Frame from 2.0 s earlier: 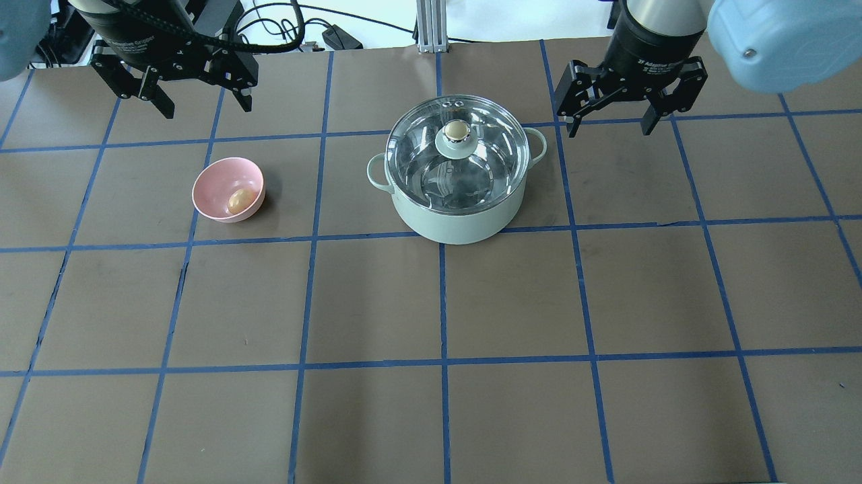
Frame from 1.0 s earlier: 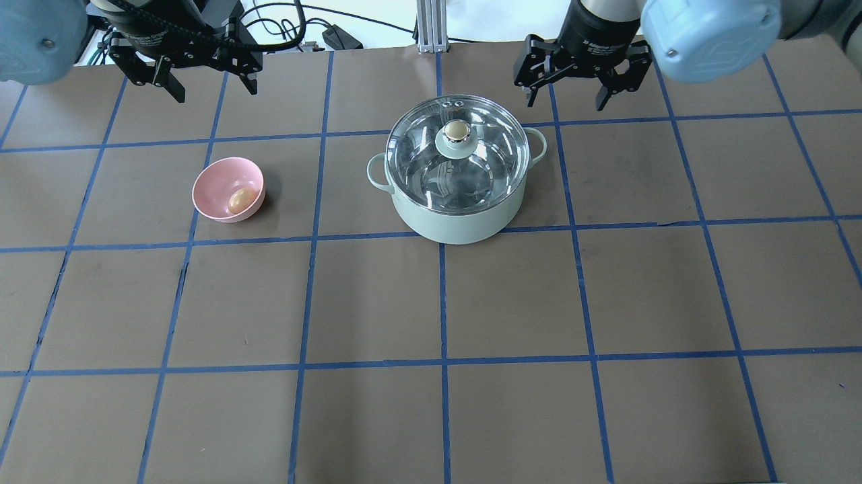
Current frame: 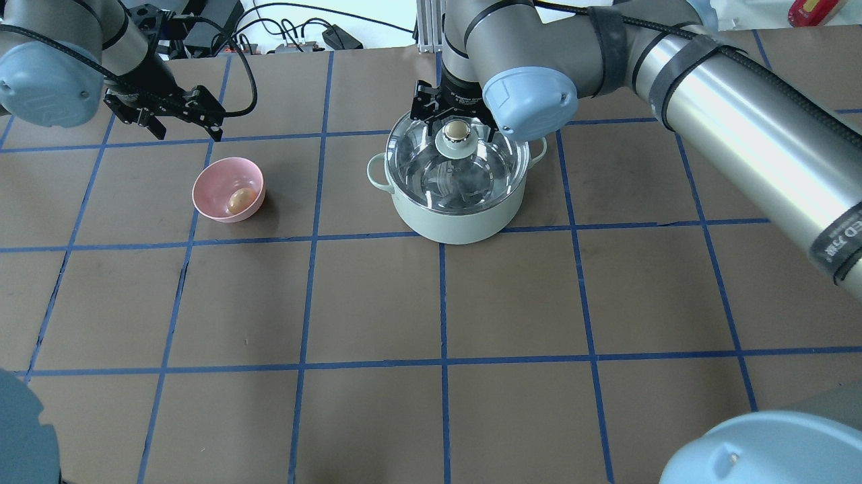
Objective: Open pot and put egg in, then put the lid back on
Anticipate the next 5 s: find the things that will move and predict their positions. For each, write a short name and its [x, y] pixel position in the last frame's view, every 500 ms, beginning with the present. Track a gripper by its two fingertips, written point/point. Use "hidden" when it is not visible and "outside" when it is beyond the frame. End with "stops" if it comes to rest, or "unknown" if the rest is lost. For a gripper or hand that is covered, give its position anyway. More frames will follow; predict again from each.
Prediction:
glass pot lid: [457, 152] [457, 152] [457, 152] [457, 152] [458, 149] [477, 141] [535, 120] [609, 105] [640, 101] stops
brown egg: [241, 200] [241, 200] [241, 200] [241, 200] [241, 200] [241, 200] [236, 200] [235, 198] [213, 179] [269, 132] [351, 116]
robot's left gripper: [166, 136]/[218, 137] [188, 162]/[235, 155] [200, 185]/[246, 176] [209, 192]/[250, 184] [213, 201]/[256, 191] [215, 205]/[258, 196] [225, 207]/[254, 201] [228, 204]/[250, 199] [201, 186]/[226, 179] [247, 136]/[276, 131] [343, 119]/[371, 115]
robot's right gripper: [429, 136]/[482, 144] [428, 142]/[480, 149] [433, 147]/[471, 152] [437, 150]/[465, 153] [437, 148]/[465, 150] [449, 140]/[478, 141] [516, 114]/[547, 113] [592, 100]/[624, 96] [624, 98]/[655, 93] stops

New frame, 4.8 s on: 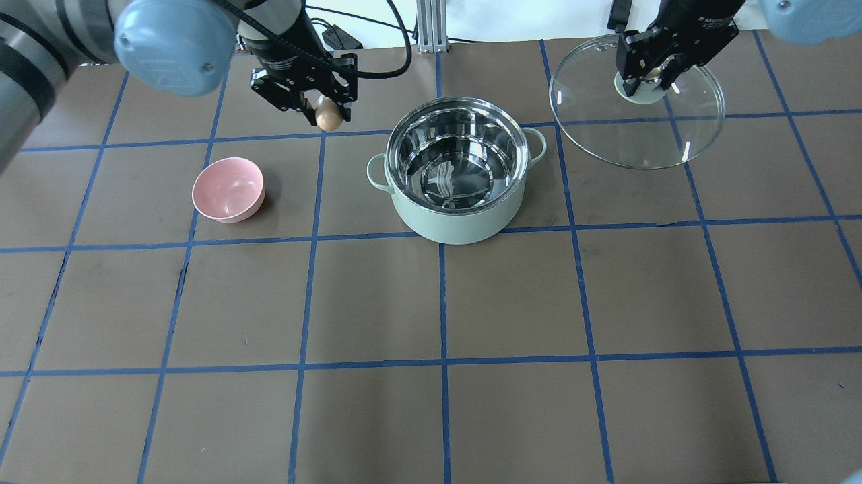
glass pot lid: [637, 102] [636, 104] [636, 104] [636, 104] [636, 105] [636, 105] [636, 105] [636, 105] [635, 105] [631, 105] [618, 107]
brown egg: [329, 116] [403, 118] [434, 151] [439, 164] [445, 177] hidden hidden hidden hidden [446, 174] [448, 168]
robot's left gripper: [315, 121]/[344, 117] [394, 122]/[421, 119] [423, 153]/[449, 151] [430, 166]/[455, 164] [437, 177]/[461, 176] [437, 184]/[461, 182] [438, 187]/[461, 186] [437, 186]/[463, 185] [427, 173]/[474, 170] [405, 153]/[459, 152] [283, 126]/[347, 124]

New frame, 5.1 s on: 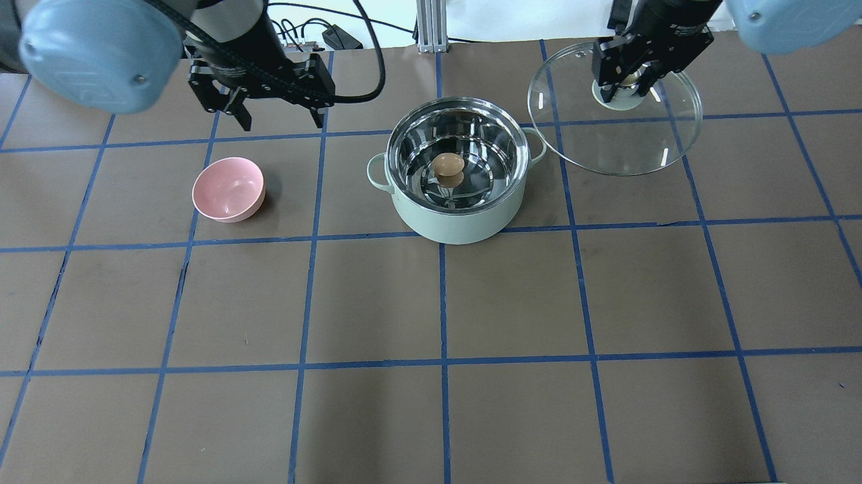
glass pot lid: [616, 108] [550, 122] [484, 136] [455, 150] [452, 158] [453, 159] [453, 159] [453, 159] [457, 155] stops
robot's left gripper: [257, 126]/[323, 122] [166, 130]/[239, 128] [158, 132]/[232, 129] [161, 135]/[234, 132] [163, 137]/[235, 134] stops
robot's right gripper: [602, 105]/[632, 100] [532, 116]/[564, 114] [467, 131]/[497, 130] [434, 150]/[463, 149] [432, 156]/[460, 155] [433, 157]/[461, 155] [434, 159]/[461, 158] [434, 160]/[462, 157] [440, 154]/[468, 151] [442, 151]/[470, 148] [441, 147]/[468, 144]

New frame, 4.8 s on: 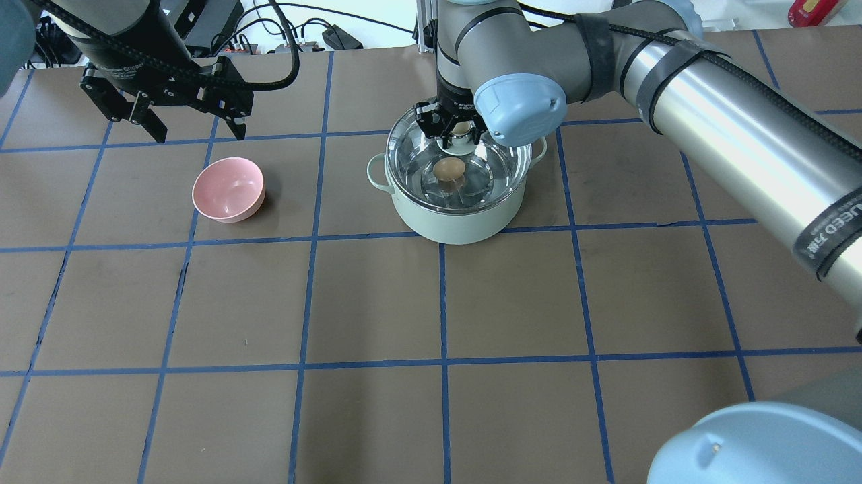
robot's right gripper: [441, 150]/[469, 147] [440, 146]/[468, 143] [440, 148]/[468, 145] [440, 148]/[468, 144] [440, 149]/[468, 146] [440, 150]/[467, 147] [440, 151]/[467, 148] [441, 151]/[468, 147] [441, 150]/[470, 146] [436, 141]/[491, 133] [511, 124]/[575, 117]

